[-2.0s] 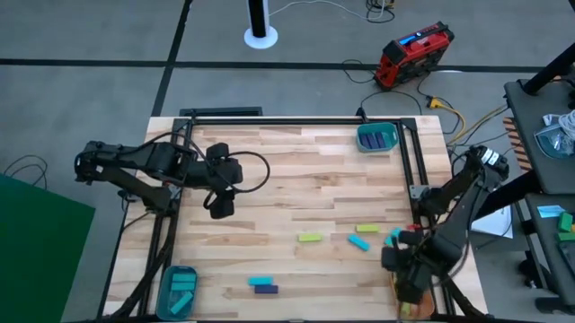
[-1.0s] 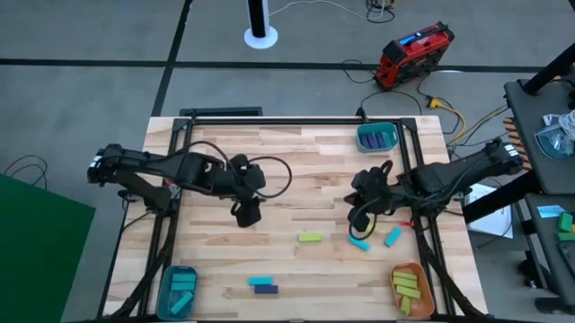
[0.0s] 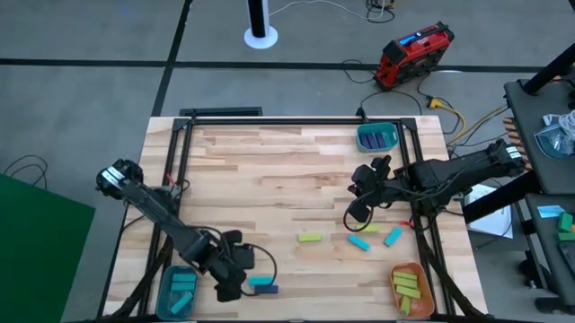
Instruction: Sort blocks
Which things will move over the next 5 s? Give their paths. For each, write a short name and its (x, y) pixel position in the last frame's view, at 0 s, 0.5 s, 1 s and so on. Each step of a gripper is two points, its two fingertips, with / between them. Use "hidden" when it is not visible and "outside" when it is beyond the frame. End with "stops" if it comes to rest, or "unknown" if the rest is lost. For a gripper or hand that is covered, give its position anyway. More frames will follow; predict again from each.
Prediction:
teal block: (260, 281) (260, 281) (260, 281) (260, 281) (259, 280) (259, 280) (259, 279) (259, 277) (256, 270) (238, 278) (222, 282)
left gripper: (246, 280)/(252, 266) (250, 283)/(254, 270) (254, 286)/(256, 275) (255, 286)/(257, 276) (254, 285)/(256, 276) (253, 284)/(255, 276) (254, 284)/(256, 276) (254, 282)/(255, 274) (251, 275)/(249, 267) (233, 284)/(230, 276) (218, 287)/(214, 280)
right gripper: (362, 205)/(358, 191) (362, 204)/(358, 191) (361, 204)/(358, 190) (361, 204)/(358, 190) (361, 204)/(358, 190) (361, 204)/(358, 190) (361, 204)/(358, 190) (361, 204)/(358, 190) (360, 196)/(356, 183) (358, 191)/(354, 177) (357, 190)/(353, 177)

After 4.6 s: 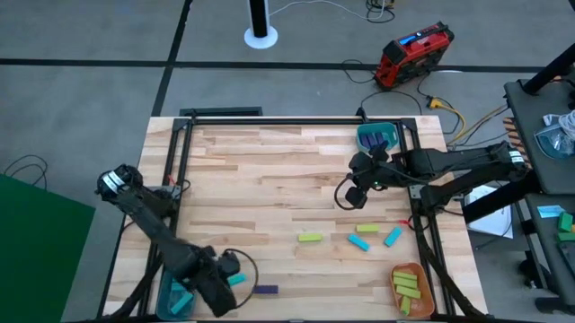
teal block: (234, 281) (219, 282) (204, 283) (190, 284) (190, 283) (184, 289) (175, 297) (172, 301) stops
left gripper: (229, 286)/(226, 279) (215, 287)/(211, 281) (201, 289)/(197, 282) (187, 290)/(182, 284) (190, 291)/(182, 281) (204, 268)/(198, 258) (220, 239)/(220, 229) (225, 220)/(228, 211) (223, 218)/(224, 208) (220, 220)/(218, 209) (218, 216)/(217, 207)
right gripper: (358, 190)/(354, 177) (357, 190)/(353, 176) (356, 190)/(353, 176) (356, 189)/(352, 176) (354, 189)/(351, 175) (333, 201)/(329, 188) (306, 218)/(303, 204) (286, 235)/(283, 220) (275, 262)/(273, 247) (268, 289)/(268, 274) (268, 291)/(267, 279)

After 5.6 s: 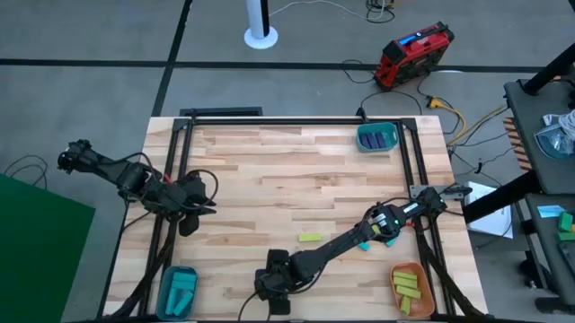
left gripper: (217, 212)/(217, 204) (218, 209)/(218, 201) (220, 207)/(220, 198) (225, 204)/(223, 196) (232, 199)/(230, 191) (250, 180)/(246, 173) (261, 164)/(256, 157) (266, 164)/(262, 156) (267, 163)/(263, 156) (266, 174)/(264, 166) (266, 186)/(264, 177)
right gripper: (267, 293)/(267, 284) (266, 288)/(266, 279) (272, 258)/(273, 250) (291, 192)/(292, 184) (314, 135)/(317, 128) (363, 131)/(369, 127) (377, 137)/(385, 135) (377, 139)/(386, 136) (375, 139)/(388, 136) (370, 145)/(379, 136) (365, 150)/(370, 137)

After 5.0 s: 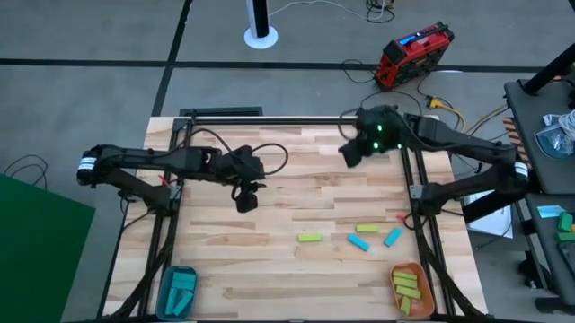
lime green block: (310, 237) (310, 237) (310, 237) (310, 237) (310, 237) (310, 237) (309, 237) (310, 231) (315, 216) (318, 207) (340, 217)
left gripper: (266, 186)/(264, 177) (282, 204)/(281, 195) (296, 227)/(295, 218) (303, 236)/(302, 225) (307, 241)/(306, 228) (308, 245)/(306, 231) (307, 243)/(305, 233) (307, 236)/(305, 228) (313, 222)/(310, 214) (319, 214)/(314, 204) (318, 216)/(317, 203)
right gripper: (365, 150)/(370, 137) (376, 181)/(375, 168) (386, 200)/(381, 186) (384, 201)/(378, 187) (379, 200)/(374, 186) (375, 198)/(371, 185) (367, 199)/(364, 188) (354, 202)/(352, 192) (335, 208)/(335, 198) (323, 211)/(324, 202) (343, 220)/(341, 213)

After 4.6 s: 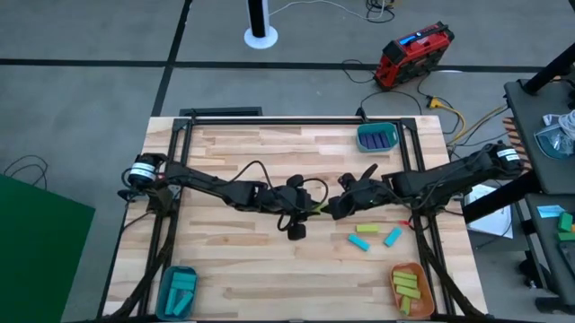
lime green block: (318, 207) (346, 220) (392, 254) (404, 282) (406, 287) (409, 290) stops
teal block: (358, 242) (358, 242) (358, 242) (358, 242) (358, 242) (358, 242) (358, 242) hidden hidden (327, 238) (326, 238)
left gripper: (320, 214)/(314, 203) (318, 217)/(317, 203) (312, 214)/(311, 200) (310, 214)/(309, 201) (306, 214)/(305, 201) (302, 210)/(300, 197) (290, 209)/(289, 196) (287, 208)/(286, 195) (290, 214)/(290, 200) (294, 222)/(295, 208) (299, 229)/(304, 214)
right gripper: (323, 210)/(323, 202) (349, 223)/(346, 215) (398, 253)/(392, 249) (411, 281)/(405, 276) (413, 284)/(402, 280) (378, 251)/(371, 239) (365, 245)/(362, 231) (360, 247)/(361, 237) (347, 246)/(350, 237) (333, 244)/(336, 236) (331, 244)/(334, 237)

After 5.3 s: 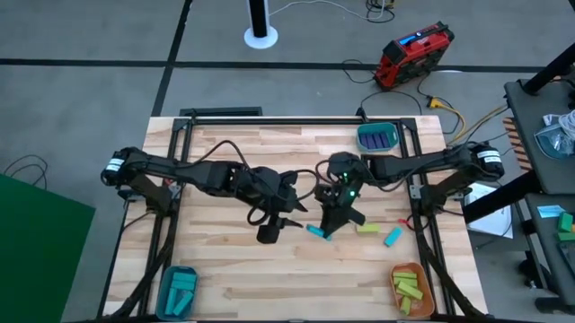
teal block: (319, 232) (313, 230) (308, 228) (307, 228) (309, 227) (310, 226) (308, 224) (310, 226) (305, 223) hidden hidden
left gripper: (304, 227)/(308, 212) (304, 228)/(308, 216) (304, 228)/(307, 218) (304, 228)/(308, 216) (303, 225)/(306, 216) (301, 228)/(305, 215) (303, 227)/(307, 215) (305, 229)/(307, 219) (300, 224)/(303, 217) (238, 264)/(243, 257) (201, 287)/(208, 282)
right gripper: (324, 239)/(328, 232) (318, 235)/(321, 229) (313, 233)/(316, 227) (311, 234)/(314, 227) (312, 233)/(316, 226) (314, 231)/(318, 225) (314, 230)/(317, 223) (315, 231)/(319, 225) (310, 228)/(315, 220) (310, 217)/(307, 211) (310, 211)/(303, 206)

